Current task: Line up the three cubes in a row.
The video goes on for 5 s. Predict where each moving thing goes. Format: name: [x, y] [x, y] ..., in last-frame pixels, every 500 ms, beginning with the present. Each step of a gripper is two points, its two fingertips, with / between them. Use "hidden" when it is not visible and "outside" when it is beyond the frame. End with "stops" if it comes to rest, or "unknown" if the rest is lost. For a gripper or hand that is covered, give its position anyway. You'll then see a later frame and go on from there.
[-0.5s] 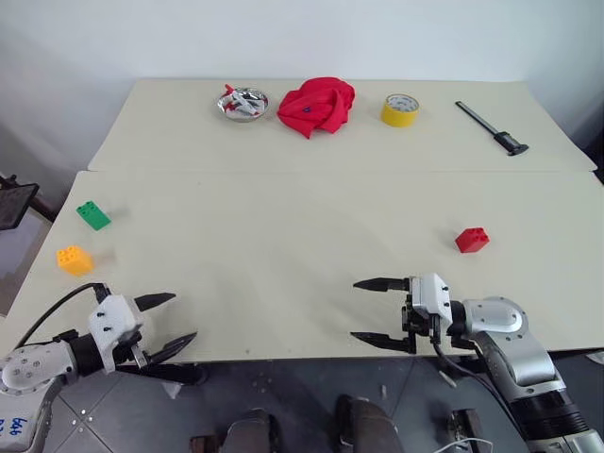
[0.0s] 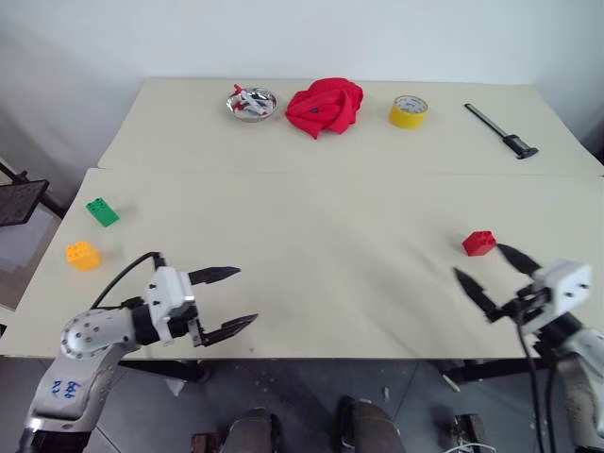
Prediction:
red cube: [479, 243] [476, 241] [473, 239] [404, 246] [332, 277] stops
green cube: [103, 211] [99, 215] [94, 218] [91, 220] [92, 217] [87, 221] [96, 215] [99, 213] hidden hidden [190, 200]
yellow cube: [83, 256] [80, 259] [76, 262] [73, 265] [75, 262] [69, 267] [77, 260] [80, 257] hidden [72, 260] hidden
left gripper: [241, 270]/[259, 314] [255, 264]/[272, 308] [270, 258]/[286, 301] [252, 260]/[269, 301] [235, 268]/[253, 307] [140, 280]/[175, 300] [2, 302]/[46, 297] [33, 205]/[80, 199] [74, 207]/[109, 200] [102, 206]/[124, 202] [183, 193]/[201, 203]
right gripper: [496, 243]/[454, 268] [488, 237]/[454, 250] [480, 230]/[455, 231] [392, 234]/[386, 252] [317, 269]/[319, 288] [328, 235]/[329, 280] [349, 225]/[342, 272] [350, 218]/[339, 262] [343, 217]/[332, 262] [350, 220]/[337, 263] [378, 226]/[363, 269]

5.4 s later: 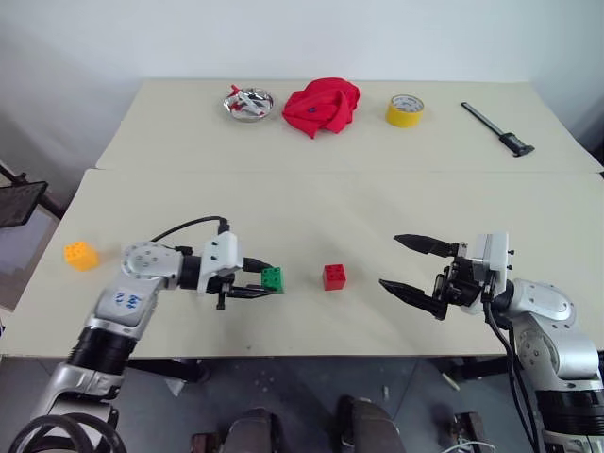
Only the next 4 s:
yellow cube: [81, 256] [78, 257] [75, 259] [77, 257] [75, 258] [75, 258] [147, 254] [230, 285] [226, 286]
left gripper: [275, 268]/[278, 291] [181, 274]/[205, 287] [87, 280]/[132, 284] [5, 304]/[47, 300] [33, 276]/[70, 270] [59, 255]/[86, 244] [142, 239]/[165, 254] [240, 274]/[241, 295] [223, 261]/[225, 303]
right gripper: [394, 237]/[378, 280] [373, 243]/[362, 289] [352, 249]/[345, 298] [332, 250]/[327, 301] [334, 247]/[326, 298] [335, 243]/[326, 293] [355, 245]/[343, 293] [361, 263]/[353, 310] [364, 263]/[355, 310]

